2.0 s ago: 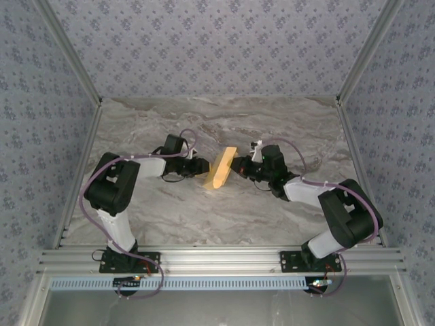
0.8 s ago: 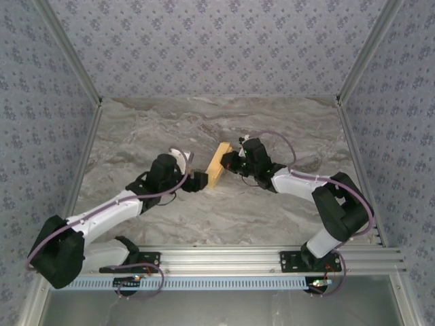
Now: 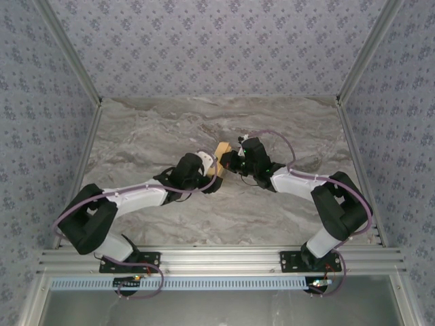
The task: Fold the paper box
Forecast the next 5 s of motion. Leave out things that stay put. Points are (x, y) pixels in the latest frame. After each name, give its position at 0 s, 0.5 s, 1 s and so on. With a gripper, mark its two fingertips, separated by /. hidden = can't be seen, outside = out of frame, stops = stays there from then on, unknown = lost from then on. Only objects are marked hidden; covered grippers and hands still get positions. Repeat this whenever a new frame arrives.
robot's left gripper: (206, 170)/(220, 178) (209, 169)/(218, 175) (206, 165)/(212, 171) (204, 160)/(208, 168) (206, 166)/(208, 174) stops
robot's right gripper: (221, 159)/(221, 159) (224, 157)/(226, 159) (240, 141)/(250, 139) (243, 152)/(251, 145) (244, 155)/(250, 149) (243, 158)/(246, 154) (244, 157)/(244, 157) stops

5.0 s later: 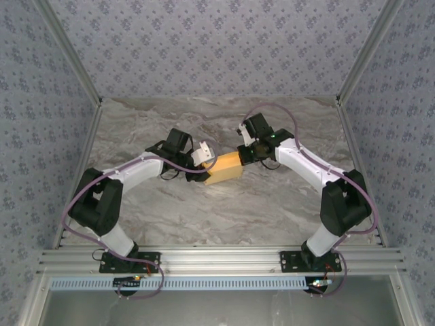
robot's left gripper: (208, 167)/(210, 174) (208, 167)/(210, 174) (208, 166)/(210, 174) (204, 164)/(210, 175) (199, 158)/(207, 168) (202, 170)/(205, 173) (202, 170)/(204, 171) (203, 169)/(203, 169) (204, 166)/(204, 166) stops

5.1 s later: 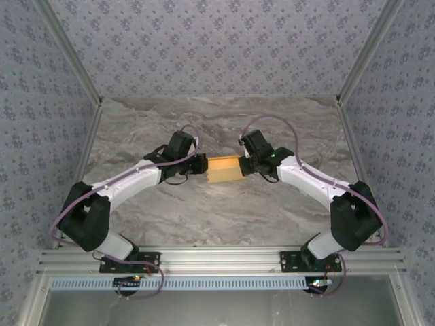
robot's left gripper: (207, 165)/(207, 165) (205, 168)/(209, 169) (199, 162)/(211, 165) (198, 160)/(210, 160) (200, 165)/(212, 165) (201, 165)/(212, 165) (201, 165)/(212, 165) (202, 167)/(213, 167) (202, 166)/(213, 166) (201, 170)/(212, 170) (206, 171)/(211, 170)
robot's right gripper: (246, 162)/(247, 162) (247, 163)/(248, 163) (247, 163)/(247, 163) (247, 163)/(247, 163) (247, 163)/(248, 163) (246, 164)/(253, 162) (244, 154)/(254, 152) (245, 162)/(254, 160) stops

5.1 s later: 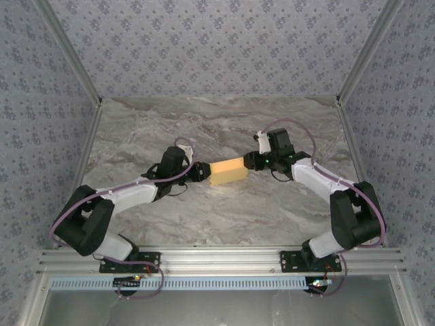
yellow paper box: (228, 171) (228, 170) (226, 172) (224, 176) (224, 177) (223, 178) (222, 172) (218, 156) (217, 152) stops
robot's left gripper: (207, 170)/(211, 169) (207, 169)/(211, 168) (206, 171)/(212, 170) (205, 183)/(212, 183) (201, 185)/(212, 186) (200, 177)/(211, 176) (202, 172)/(213, 171) (198, 150)/(208, 147) (188, 150)/(200, 147) (150, 144)/(169, 143) (105, 160)/(130, 151)
robot's right gripper: (245, 161)/(252, 160) (244, 161)/(248, 161) (243, 164)/(247, 164) (242, 177)/(246, 176) (243, 185)/(251, 185) (238, 177)/(246, 177) (235, 170)/(241, 171) (230, 148)/(237, 150) (238, 145)/(247, 146) (268, 135)/(290, 132) (296, 156)/(323, 159)

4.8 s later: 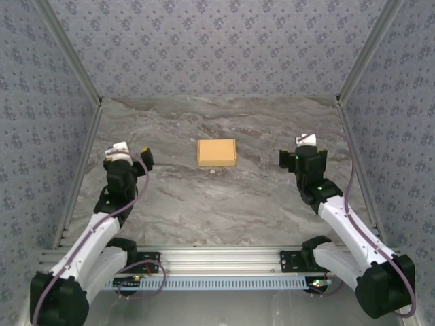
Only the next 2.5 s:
robot's left gripper: (118, 155)/(143, 149) (116, 163)/(139, 157) (124, 162)/(146, 159) stops
robot's right gripper: (287, 150)/(314, 151) (295, 163)/(320, 165) (291, 160)/(315, 161) (290, 156)/(313, 157) stops

